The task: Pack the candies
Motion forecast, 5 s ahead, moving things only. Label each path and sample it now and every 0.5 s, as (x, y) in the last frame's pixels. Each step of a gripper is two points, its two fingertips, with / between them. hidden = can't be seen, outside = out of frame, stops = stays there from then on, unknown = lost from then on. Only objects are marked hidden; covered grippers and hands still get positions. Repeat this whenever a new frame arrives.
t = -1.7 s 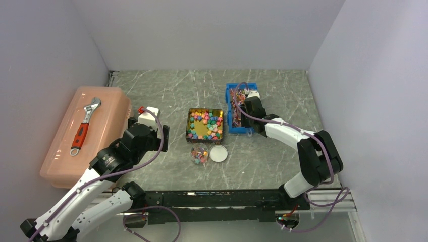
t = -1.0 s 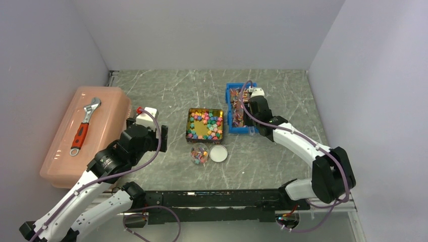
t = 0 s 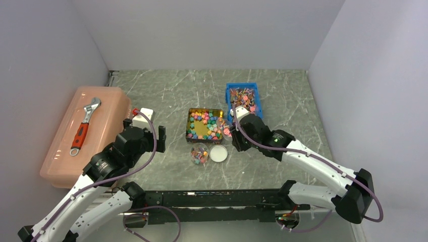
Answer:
clear plastic scoop: (227, 131) (221, 145) (217, 153) (214, 157) (211, 156) (213, 154) (221, 156) hidden hidden hidden hidden
small batch of lollipops: (225, 128) (217, 142) (211, 151) (208, 156) (202, 154) (199, 152) stops
robot's right gripper: (234, 143)/(238, 140) (228, 156)/(232, 152) (224, 163)/(227, 160) (222, 164)/(225, 160) (219, 164)/(222, 160) (219, 164)/(223, 161) (224, 162)/(228, 158) (247, 151)/(252, 149) (262, 139)/(267, 139) (269, 136)/(274, 137) (275, 133)/(279, 135)

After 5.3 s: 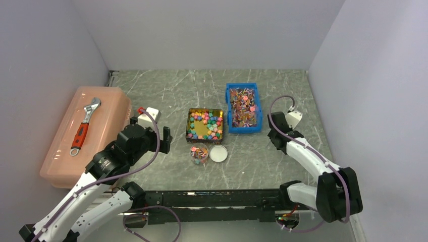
clear plastic scoop: hidden hidden hidden (276, 133) (276, 135) hidden (288, 120) stops
robot's left gripper: (151, 130)/(172, 137) (152, 130)/(172, 137) (152, 130)/(172, 137) (154, 131)/(174, 138) (157, 133)/(177, 138) (163, 139)/(182, 143) (164, 142)/(183, 144) (164, 143)/(183, 145) (161, 145)/(181, 146) stops
robot's right gripper: (276, 133)/(280, 136) (277, 135)/(280, 138) (277, 134)/(280, 136) (274, 130)/(282, 135) (273, 123)/(282, 127) (256, 130)/(263, 131) (238, 144)/(243, 143) (229, 148)/(234, 146) (224, 150)/(229, 148) (225, 152)/(228, 152) (227, 152)/(227, 152)

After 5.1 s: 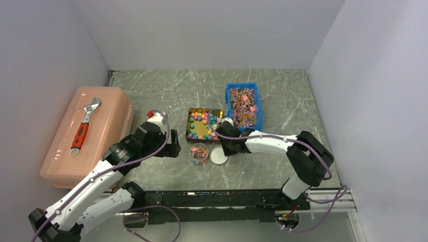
round white lid: (219, 156) (222, 149) (218, 150) (209, 149) (205, 146) (203, 147) (201, 148) (199, 150) hidden hidden hidden
robot's left gripper: (161, 146)/(180, 148) (167, 146)/(185, 149) (181, 146)/(195, 150) (190, 147)/(201, 151) (195, 149)/(201, 151) (197, 150)/(198, 151) (195, 151)/(197, 151) (192, 153)/(194, 154) (189, 155)/(191, 156) (191, 154)/(193, 156) (193, 154)/(194, 156)
robot's right gripper: (227, 152)/(227, 152) (231, 145)/(231, 145) (227, 144)/(227, 144) (217, 143)/(217, 143) (212, 139)/(212, 139) (213, 139)/(213, 139) (211, 141)/(216, 137) (215, 139)/(225, 134) (216, 138)/(225, 137) (208, 142)/(215, 144) (204, 146)/(210, 150)

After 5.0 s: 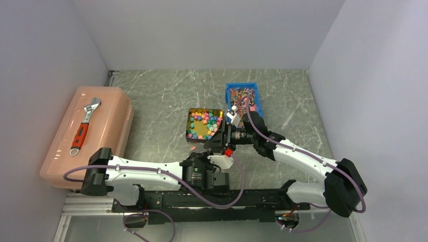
robot's left gripper: (193, 154)/(195, 156) (197, 154)/(198, 156) (198, 154)/(200, 159) (201, 152)/(208, 165) (198, 146)/(212, 162) (182, 140)/(200, 150) (173, 146)/(189, 147) (176, 150)/(187, 149) (181, 152)/(189, 151) (185, 152)/(190, 151) (187, 151)/(190, 151)
robot's right gripper: (204, 146)/(210, 150) (206, 147)/(208, 149) (206, 147)/(207, 147) (207, 147)/(207, 148) (209, 147)/(209, 147) (209, 147)/(210, 148) (205, 144)/(206, 145) (200, 145)/(201, 146) stops

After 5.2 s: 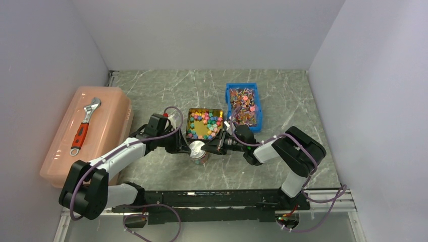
robot's right gripper: (201, 148)/(202, 149) (203, 148)/(205, 149) (206, 147)/(208, 149) (211, 147)/(213, 148) (204, 143)/(204, 143) (205, 151)/(205, 151) (205, 154)/(205, 154) (204, 145)/(204, 145) (204, 146)/(204, 146) (200, 144)/(200, 144) (196, 147)/(196, 147)

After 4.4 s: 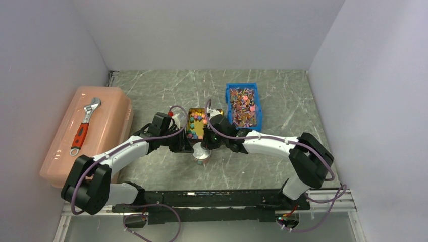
robot's left gripper: (191, 151)/(193, 151) (192, 151)/(194, 151) (183, 151)/(191, 150) (178, 154)/(187, 152) (173, 153)/(183, 151) (173, 154)/(184, 152) (179, 157)/(192, 156) (182, 162)/(197, 164) (186, 155)/(202, 162) (189, 156)/(204, 166) (195, 152)/(210, 162)
robot's right gripper: (202, 145)/(202, 145) (195, 146)/(195, 146) (204, 151)/(204, 151) (201, 142)/(201, 142) (196, 149)/(196, 149) (198, 147)/(198, 147) (203, 140)/(206, 138) (209, 140)/(215, 137) (213, 143)/(219, 141) stops

